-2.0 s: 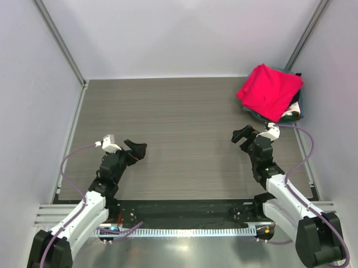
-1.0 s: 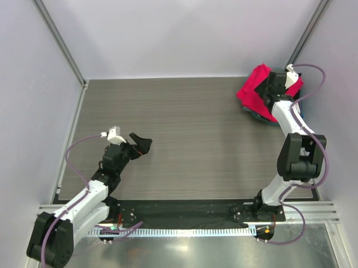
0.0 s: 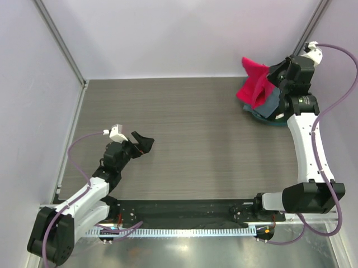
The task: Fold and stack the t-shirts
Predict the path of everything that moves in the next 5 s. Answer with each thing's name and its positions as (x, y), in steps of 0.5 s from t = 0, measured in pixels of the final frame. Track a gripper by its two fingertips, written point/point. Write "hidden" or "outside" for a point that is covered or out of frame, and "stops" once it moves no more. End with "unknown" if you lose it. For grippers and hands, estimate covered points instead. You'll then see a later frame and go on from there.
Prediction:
red t-shirt: (262, 82) (239, 101) (236, 108) (236, 108) (236, 108) (231, 107) (224, 107) (231, 133) (231, 133) (233, 132) (227, 134)
robot's left gripper: (139, 144)/(152, 139) (139, 142)/(152, 138) (139, 142)/(152, 137) (139, 143)/(152, 138) (140, 144)/(153, 139) (140, 144)/(154, 140) (141, 144)/(154, 139) (149, 143)/(163, 141) (198, 144)/(206, 146) (203, 149)/(213, 151) (197, 147)/(198, 147)
robot's right gripper: (270, 68)/(270, 68) (217, 46)/(217, 46) (229, 103)/(241, 106) (253, 106)/(262, 113) (253, 104)/(253, 104) (221, 74)/(221, 74) (264, 48)/(264, 48) (237, 86)/(238, 86) (241, 84)/(241, 84) (246, 83)/(246, 84) (248, 87)/(248, 87)

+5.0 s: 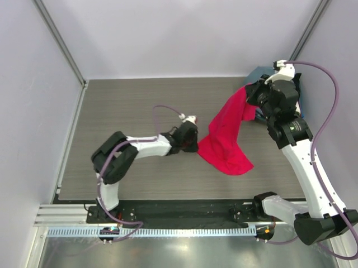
red t-shirt: (227, 134) (190, 126) (159, 93) (164, 126) (173, 132) (191, 141) (195, 143) stops
robot's left gripper: (197, 147)/(197, 147) (143, 113)/(144, 112) (105, 58)/(105, 58) (152, 124)/(152, 124) (192, 129)/(193, 129) (228, 144)/(244, 150) (171, 132)/(189, 131) (159, 140)/(176, 138) stops
robot's right gripper: (248, 87)/(248, 87) (238, 96)/(239, 96) (207, 58)/(214, 61) (205, 114)/(216, 117) (200, 136)/(209, 134) (247, 126)/(260, 131) (225, 139)/(238, 141) (223, 162)/(233, 166) (221, 183)/(231, 186) (223, 182)/(231, 185) (222, 171)/(222, 171)

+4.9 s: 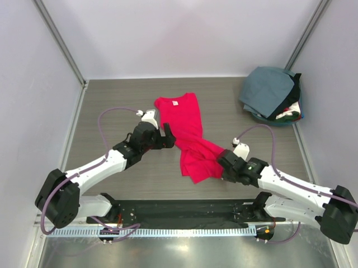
red t-shirt: (195, 143) (194, 142) (194, 142) (194, 142) (194, 142) (193, 140) (195, 140) (197, 139) (206, 135) (232, 159) (234, 158)
robot's left gripper: (158, 139)/(175, 138) (165, 141)/(181, 143) (172, 141)/(186, 144) (172, 141)/(186, 144) (172, 141)/(186, 144) (176, 139)/(190, 144) (190, 132)/(208, 143) (197, 127)/(216, 136) (174, 106)/(181, 105) (158, 106)/(169, 104) (189, 138)/(204, 145)
robot's right gripper: (224, 175)/(224, 175) (217, 154)/(217, 154) (216, 177)/(223, 178) (209, 181)/(218, 181) (215, 176)/(215, 176) (222, 131)/(222, 131) (230, 135)/(230, 135) (231, 134)/(231, 134) (246, 127)/(246, 127) (264, 120)/(264, 120) (259, 121)/(259, 121)

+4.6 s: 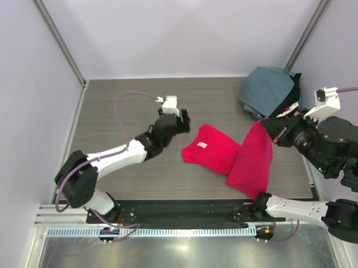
red t-shirt: (234, 158) (234, 158) (235, 158) (234, 159) (230, 158) (197, 142) (176, 128) (177, 120) (182, 160) (175, 132) (172, 156)
robot's left gripper: (175, 117)/(188, 117) (187, 143)/(202, 149) (181, 153)/(191, 154) (181, 157)/(190, 157) (186, 149)/(187, 149) (148, 111)/(148, 111) (108, 86)/(108, 86) (93, 103)/(93, 103) (102, 103)/(102, 103) (75, 117)/(75, 117) (90, 101)/(90, 101)
robot's right gripper: (260, 120)/(260, 120) (260, 121)/(260, 121) (261, 123)/(261, 123) (260, 127)/(260, 127) (257, 128)/(257, 128) (248, 129)/(248, 129) (255, 102)/(255, 102) (269, 103)/(269, 104) (270, 101)/(270, 101) (294, 116)/(294, 116) (282, 96)/(282, 96)

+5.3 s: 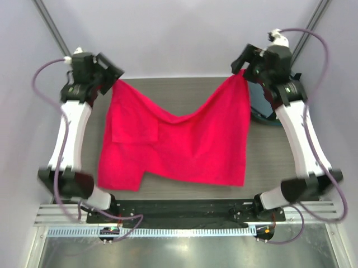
red t-shirt: (176, 142) (166, 137) (166, 137) (166, 137) (166, 137) (167, 136) (169, 132) stops
robot's left gripper: (112, 82)/(122, 70) (101, 103)/(114, 87) (94, 137)/(106, 119) (94, 148)/(104, 130) (93, 150)/(102, 131) (90, 152)/(99, 133) (112, 161)/(123, 147) (109, 168)/(118, 157) (107, 179)/(113, 168) (111, 176)/(114, 171) (111, 167)/(111, 167)
robot's right gripper: (233, 64)/(251, 71) (233, 97)/(250, 104) (228, 152)/(238, 158) (217, 170)/(224, 174) (218, 171)/(225, 175) (225, 164)/(225, 164) (237, 138)/(237, 138) (235, 140)/(235, 140) stops

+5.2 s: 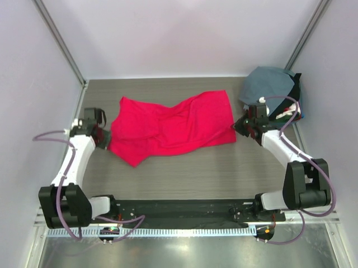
red t-shirt: (171, 128) (170, 134) (170, 142) (173, 126) (164, 73) (169, 77) (174, 104) (171, 121) (171, 125) (171, 122) (171, 121)
robot's left gripper: (108, 142)/(108, 142) (51, 58)/(51, 57) (12, 70)/(11, 70) (87, 46)/(87, 46) outside (112, 75)/(112, 75) (108, 110)/(108, 110) (105, 145)/(105, 145) (110, 160)/(110, 159) (106, 138)/(106, 138) (107, 126)/(107, 126)
robot's right gripper: (232, 127)/(232, 127) (268, 53)/(268, 53) (315, 67)/(315, 67) (260, 58)/(260, 58) (265, 25)/(265, 25) (239, 83)/(239, 83) (235, 123)/(235, 123) (241, 140)/(241, 140) (241, 150)/(241, 150) (241, 137)/(241, 137) (240, 129)/(240, 129)

